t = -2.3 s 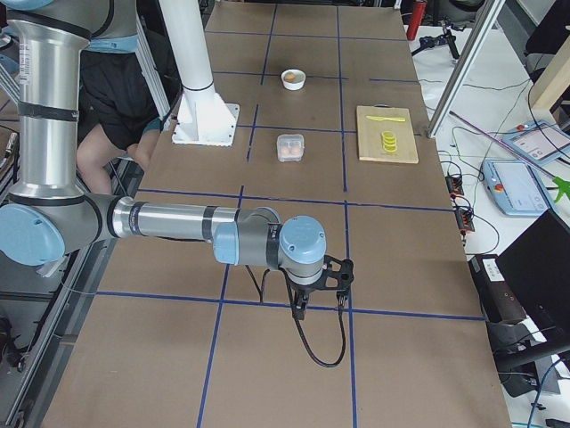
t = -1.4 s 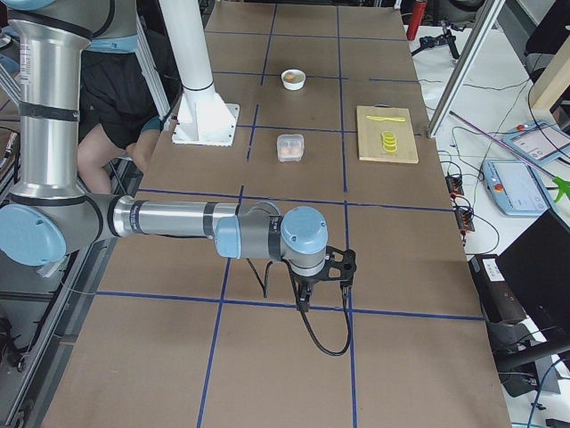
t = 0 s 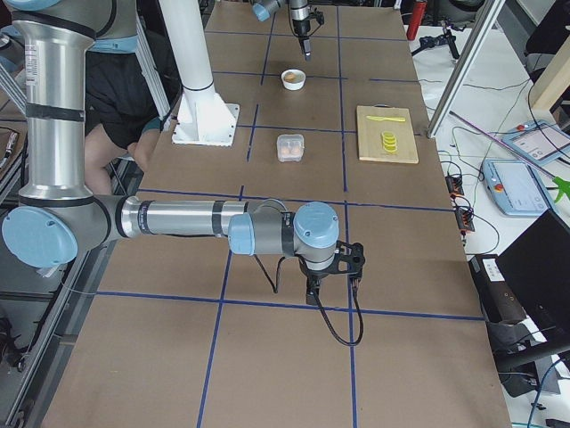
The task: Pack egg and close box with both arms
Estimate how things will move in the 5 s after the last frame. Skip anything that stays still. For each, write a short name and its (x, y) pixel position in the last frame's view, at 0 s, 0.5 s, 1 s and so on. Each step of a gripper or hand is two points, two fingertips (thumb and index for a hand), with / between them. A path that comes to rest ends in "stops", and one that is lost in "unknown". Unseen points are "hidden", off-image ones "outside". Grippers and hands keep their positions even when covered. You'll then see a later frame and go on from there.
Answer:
seated person's hand: (130, 152)/(143, 169) (130, 152)/(143, 169) (130, 152)/(143, 169) (130, 152)/(143, 169) (130, 152)/(143, 169) (130, 152)/(143, 169) (130, 152)/(143, 169) (130, 152)/(143, 169) (130, 151)/(143, 169) (134, 142)/(145, 158) (137, 133)/(146, 146)
robot's left gripper: (303, 56)/(307, 62) (297, 67)/(300, 74) (296, 70)/(299, 78) (295, 73)/(297, 80) (292, 74)/(295, 82) (291, 74)/(293, 82) stops

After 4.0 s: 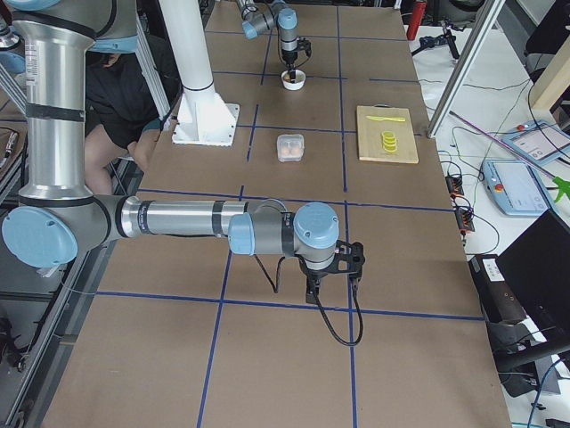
brown egg: (290, 78) (290, 78) (290, 78) (290, 78) (290, 75) (289, 72) (290, 72) (298, 82) (301, 96) (296, 119) (291, 135)
seated person's hand: (130, 152)/(143, 169) (134, 142)/(145, 158) (137, 133)/(146, 146) (141, 124)/(148, 135) (140, 126)/(147, 136) (139, 127)/(147, 138) (139, 128)/(146, 138) (139, 124)/(147, 133) stops
robot's left gripper: (289, 76)/(291, 85) (289, 77)/(291, 85) (289, 78)/(291, 85) (289, 78)/(291, 85) (289, 80)/(290, 85) (289, 77)/(291, 83) (291, 65)/(292, 70) (301, 71)/(302, 75) (302, 100)/(302, 102) (297, 127)/(296, 129) (292, 136)/(291, 138)

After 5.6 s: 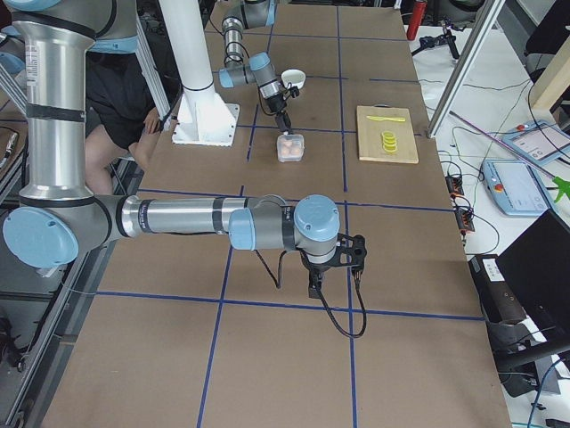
seated person's hand: (144, 124)/(149, 134) (142, 126)/(147, 136) (140, 128)/(145, 139) (138, 129)/(144, 140) (138, 128)/(144, 139) outside outside (131, 152)/(143, 169) (131, 152)/(143, 169) (131, 152)/(143, 169) outside
robot's left gripper: (291, 138)/(289, 141) (292, 128)/(289, 131) (304, 110)/(300, 114) (321, 81)/(315, 89) (340, 45)/(334, 55) (349, 22)/(341, 33) (352, 16)/(344, 27) (352, 15)/(344, 27) (352, 16)/(344, 27) (348, 20)/(340, 32) (353, 10)/(344, 21)
robot's right gripper: (319, 258)/(316, 290) (320, 257)/(317, 289) (323, 235)/(320, 266) (320, 206)/(317, 232) (301, 197)/(300, 210) (293, 179)/(293, 179) (291, 158)/(291, 158) (291, 135)/(291, 135) (296, 119)/(296, 119) (306, 99)/(305, 116) (336, 110)/(337, 133)

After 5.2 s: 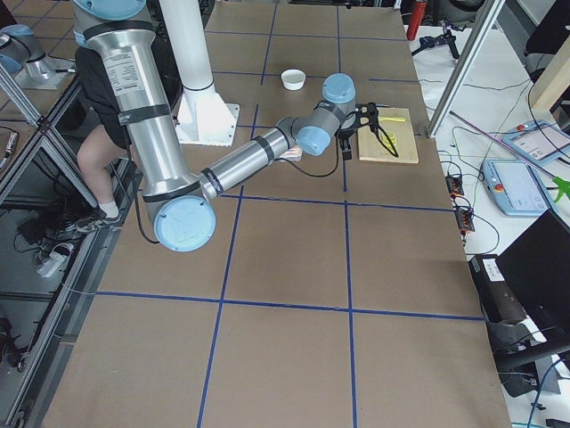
seated person's hand: outside outside outside (133, 145)/(139, 147) (132, 149)/(141, 158) (131, 152)/(142, 169) stops
robot's left gripper: (356, 1)/(347, 12) outside outside outside outside/(328, 2) outside outside outside outside/(326, 0) outside/(330, 0) outside/(330, 0)
robot's right gripper: (343, 134)/(346, 157) (341, 206)/(351, 231) (327, 252)/(337, 282) (311, 274)/(319, 306) (298, 281)/(301, 315) (294, 277)/(295, 311) (294, 279)/(295, 313) (299, 277)/(299, 310) (302, 276)/(301, 309) (306, 277)/(305, 310) (307, 276)/(306, 310)

